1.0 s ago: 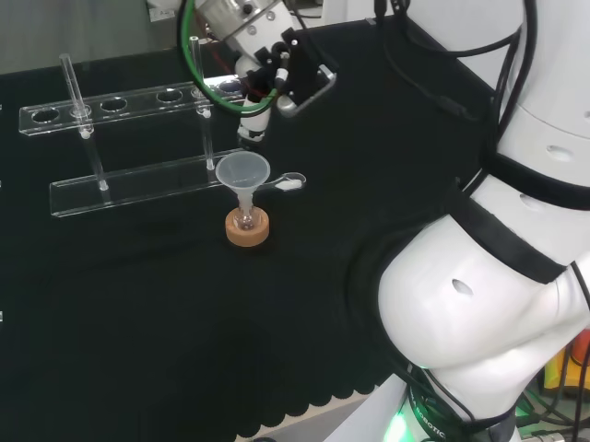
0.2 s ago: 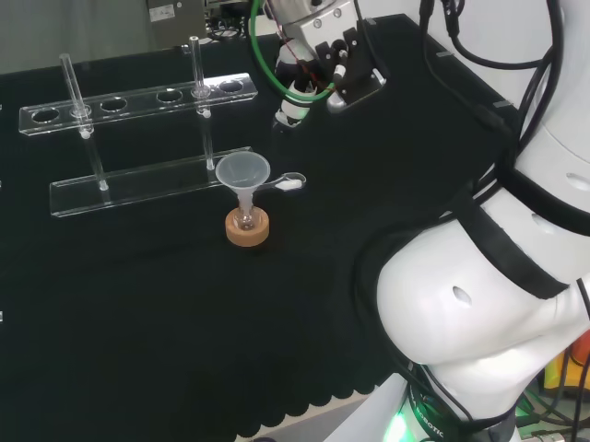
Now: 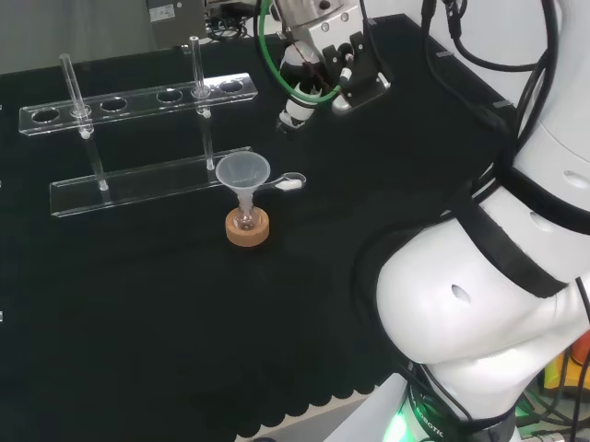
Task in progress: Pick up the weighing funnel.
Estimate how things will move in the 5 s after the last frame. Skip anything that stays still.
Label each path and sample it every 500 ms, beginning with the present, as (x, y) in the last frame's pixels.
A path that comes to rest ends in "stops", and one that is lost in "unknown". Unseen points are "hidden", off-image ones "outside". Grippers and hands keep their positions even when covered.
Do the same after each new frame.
robot's hand: (297, 103) (306, 111) (320, 120) (318, 140) (311, 158) (306, 162) (302, 168) (300, 172) (297, 175) (288, 178) (288, 183)

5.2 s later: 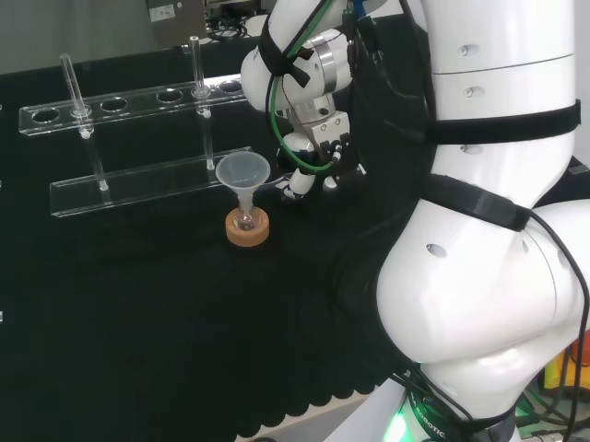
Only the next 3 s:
glass weighing funnel with white powder: (284, 182) (284, 182) (284, 183) (284, 183) (284, 183) (286, 177) (292, 168)
robot's hand: (287, 184) (287, 185) (287, 185) (290, 185) (293, 188) (295, 181) (302, 170)

